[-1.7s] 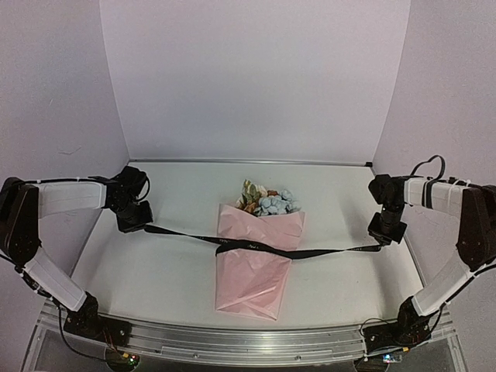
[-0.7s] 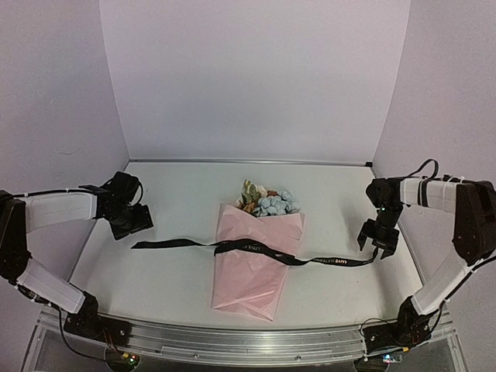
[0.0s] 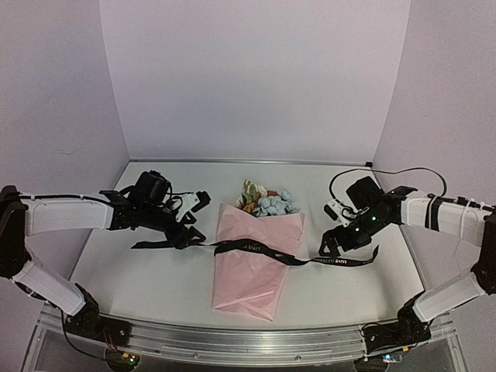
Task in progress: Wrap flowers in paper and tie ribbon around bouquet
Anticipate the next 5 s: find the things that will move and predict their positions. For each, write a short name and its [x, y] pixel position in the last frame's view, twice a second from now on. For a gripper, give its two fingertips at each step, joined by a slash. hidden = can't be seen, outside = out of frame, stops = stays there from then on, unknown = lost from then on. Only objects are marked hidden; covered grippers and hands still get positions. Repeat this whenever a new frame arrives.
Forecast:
pink wrapped flower bouquet: [255, 250] [255, 250] [255, 250] [255, 250] [255, 250] [255, 250] [255, 249] [253, 245] [251, 241] [247, 242] [244, 243]
left gripper: [188, 245]/[205, 239] [204, 253]/[211, 248] [209, 250]/[214, 247] [210, 246]/[214, 244] [210, 244]/[214, 241] [206, 243]/[210, 240] [204, 236]/[207, 233] [181, 230]/[183, 227] [146, 235]/[148, 232] [143, 235]/[145, 231] [152, 222]/[158, 215]
right gripper: [320, 253]/[335, 259] [314, 262]/[327, 268] [307, 271]/[316, 277] [291, 265]/[299, 272] [287, 259]/[291, 263] [292, 257]/[295, 260] [303, 252]/[305, 255] [329, 248]/[331, 252] [357, 252]/[360, 255] [362, 254]/[366, 259] [347, 253]/[356, 258]

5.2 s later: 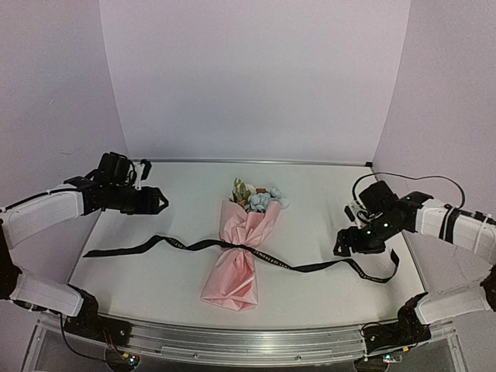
pink wrapped flower bouquet: [244, 243] [244, 243] [244, 243] [244, 243] [249, 243] [255, 243] stops
black printed ribbon: [249, 250] [249, 250] [249, 250] [249, 250] [249, 249] [251, 249] [251, 249] [251, 249] [252, 249] [259, 249] [272, 255]
left gripper: [160, 212]/[168, 203] [179, 244]/[196, 234] [191, 247]/[203, 240] [204, 250]/[210, 246] [204, 250]/[210, 246] [199, 254]/[211, 248] [212, 252]/[222, 247] [212, 246]/[218, 242] [210, 238]/[213, 235] [215, 228]/[219, 225] [256, 246]/[259, 242]
right gripper: [335, 251]/[346, 256] [284, 261]/[300, 266] [285, 259]/[296, 264] [287, 258]/[291, 261] [296, 256]/[299, 259] [301, 257]/[304, 261] [303, 256]/[306, 260] [303, 256]/[306, 259] [306, 257]/[309, 260] [312, 259]/[318, 265] [313, 254]/[325, 258]

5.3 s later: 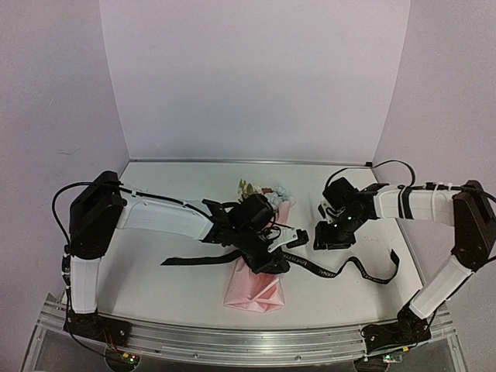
left gripper: [286, 270]/[289, 267] [282, 264]/[295, 261] [286, 263]/[299, 258] [291, 263]/[302, 258] [291, 262]/[303, 257] [288, 262]/[300, 257] [284, 262]/[296, 257] [282, 263]/[294, 257] [281, 262]/[293, 256] [277, 258]/[291, 251] [272, 254]/[288, 246]
right gripper: [314, 248]/[329, 249] [331, 255]/[351, 255] [341, 263]/[361, 265] [342, 262]/[362, 265] [335, 257]/[356, 261] [322, 250]/[342, 257] [304, 244]/[318, 253] [290, 240]/[301, 251] [285, 240]/[295, 252] [302, 248]/[314, 261] [321, 257]/[334, 270]

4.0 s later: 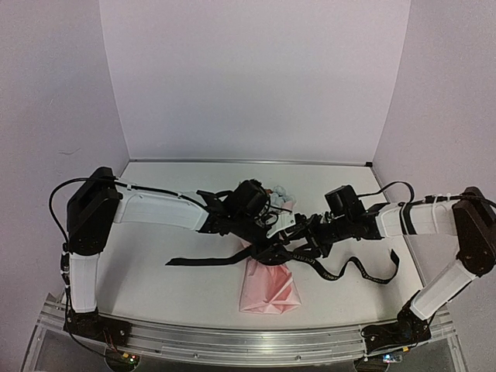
left gripper: [281, 262]/[293, 256] [277, 258]/[290, 251] [272, 254]/[288, 246] [267, 250]/[285, 241] [270, 257]/[284, 248] [273, 261]/[291, 255] [279, 264]/[298, 259] [285, 264]/[304, 260] [291, 264]/[309, 261] [291, 266]/[304, 263] [288, 263]/[299, 261]
right gripper: [284, 239]/[295, 252] [303, 249]/[315, 261] [322, 258]/[336, 270] [341, 267]/[357, 280] [346, 267]/[361, 280] [348, 263]/[361, 277] [345, 254]/[356, 266] [340, 245]/[347, 251] [335, 235]/[338, 236] [324, 219]/[327, 221] [318, 211]/[321, 213]

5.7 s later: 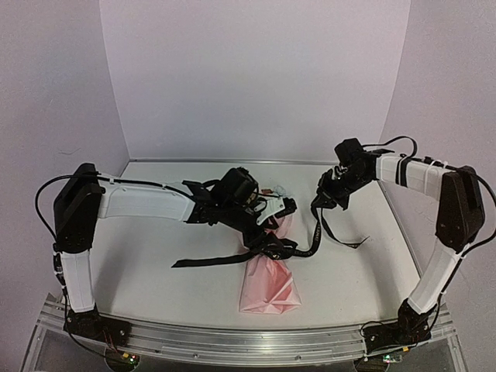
black printed ribbon: [277, 249] [261, 244] [260, 246] [260, 246] [260, 246] [259, 244] [257, 240] [257, 239] [254, 240] [252, 240] [247, 238]
left gripper: [274, 255]/[291, 250] [259, 207]/[255, 189] [266, 206]/[262, 189] [273, 213]/[273, 199] [273, 201]/[273, 195] [264, 206]/[265, 202] [249, 201]/[251, 198] [249, 198]/[251, 195] [238, 204]/[240, 201] [231, 204]/[233, 201] [222, 200]/[225, 195]
right gripper: [312, 205]/[315, 206] [267, 191]/[270, 194] [262, 189]/[264, 191] [260, 190]/[263, 192] [270, 199]/[273, 201] [281, 211]/[288, 213] [299, 222]/[316, 225] [299, 237]/[311, 247] [284, 236]/[293, 247] [291, 236]/[295, 241] [295, 229]/[298, 232]

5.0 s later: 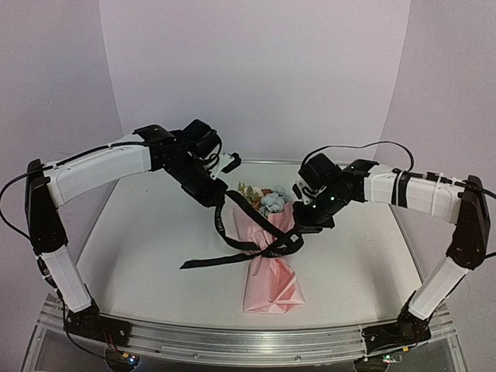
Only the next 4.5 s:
black printed ribbon: [247, 238] [257, 240] [265, 241] [268, 246] [272, 254] [270, 256] stops
left gripper: [222, 200]/[225, 195] [262, 199]/[264, 195] [298, 201]/[298, 197] [303, 235]/[303, 231] [299, 260]/[295, 248] [279, 249]/[278, 240] [255, 234]/[258, 229] [251, 252]/[255, 243] [252, 253]/[253, 248] [253, 259]/[257, 254]
right gripper: [295, 229]/[298, 232] [291, 216]/[294, 219] [287, 206]/[290, 208] [285, 208]/[288, 210] [281, 214]/[284, 217] [274, 223]/[277, 225] [265, 233]/[269, 236] [263, 225]/[268, 228] [250, 238]/[262, 243] [241, 232]/[257, 239]

